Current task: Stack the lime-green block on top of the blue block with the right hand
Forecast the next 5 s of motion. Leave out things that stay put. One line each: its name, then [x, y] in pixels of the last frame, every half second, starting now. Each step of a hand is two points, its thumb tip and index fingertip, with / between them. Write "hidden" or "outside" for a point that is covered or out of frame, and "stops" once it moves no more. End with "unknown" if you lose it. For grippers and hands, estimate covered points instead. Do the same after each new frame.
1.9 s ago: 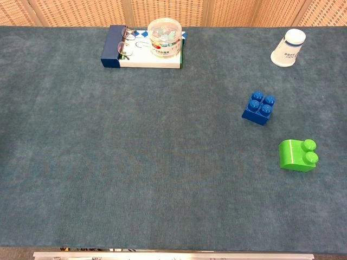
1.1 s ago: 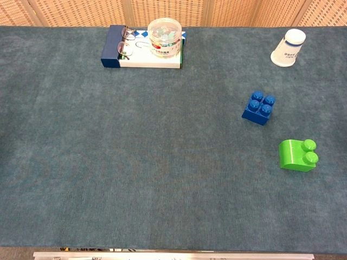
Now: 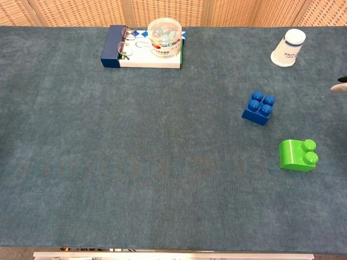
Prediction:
right robot hand: [346, 138]/[331, 89] [331, 150]/[310, 103] [320, 156]/[296, 112] [323, 164]/[303, 115] [329, 167]/[316, 116] [322, 168]/[311, 119] [315, 171]/[305, 124] [311, 171]/[303, 128] [305, 171]/[297, 132] [301, 169]/[294, 136] [301, 167]/[294, 137]

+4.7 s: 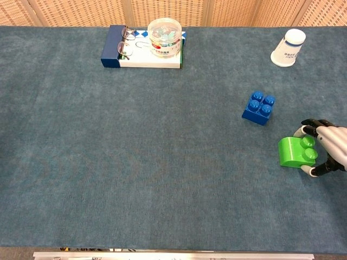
lime-green block: [297, 152] [296, 151] [300, 139] [301, 116] [295, 103] [293, 95] [296, 82] [294, 72] [279, 75] [270, 83] [267, 87]
right robot hand: [301, 167]/[294, 136] [301, 166]/[294, 137] [307, 155]/[297, 123] [307, 133]/[298, 100] [301, 119]/[292, 87] [303, 110]/[286, 80] [309, 94]/[285, 68] [306, 83]/[282, 60] [293, 83]/[266, 65] [284, 89]/[257, 74] [282, 92]/[253, 80]

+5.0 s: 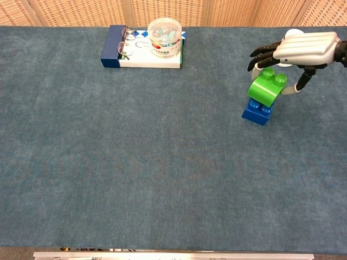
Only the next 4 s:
lime-green block: [267, 87] [262, 91] [264, 93] [262, 95] [262, 97] [263, 99] [263, 100] stops
right robot hand: [282, 92]/[253, 80] [277, 95]/[248, 83] [279, 97]/[250, 87] [276, 98]/[247, 88] [276, 100]/[247, 90] [277, 103]/[248, 93] [278, 102]/[249, 88] [288, 93]/[253, 60] [293, 87]/[256, 42]

